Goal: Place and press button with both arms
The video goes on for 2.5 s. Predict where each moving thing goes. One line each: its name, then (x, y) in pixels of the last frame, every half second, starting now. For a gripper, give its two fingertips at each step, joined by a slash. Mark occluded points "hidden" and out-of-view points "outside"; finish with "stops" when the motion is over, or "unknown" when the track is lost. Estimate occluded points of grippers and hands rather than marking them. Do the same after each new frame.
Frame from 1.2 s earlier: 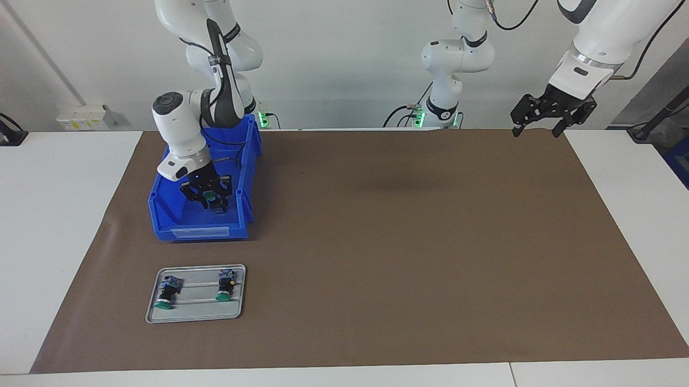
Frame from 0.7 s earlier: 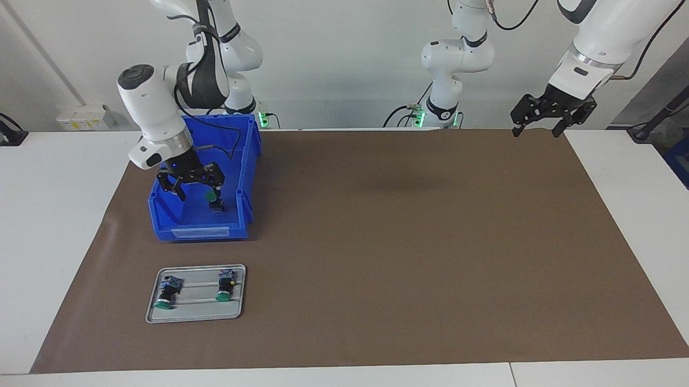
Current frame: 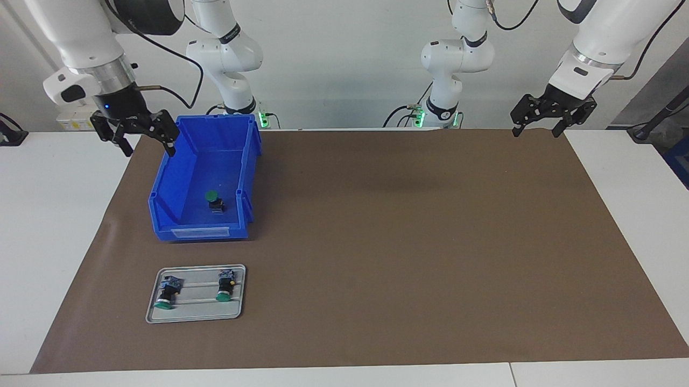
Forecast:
robot's right gripper: (131, 153)/(171, 154) (119, 131)/(160, 133) (124, 135)/(165, 137) (132, 136)/(172, 138) (141, 135)/(181, 136) (140, 136)/(180, 137)

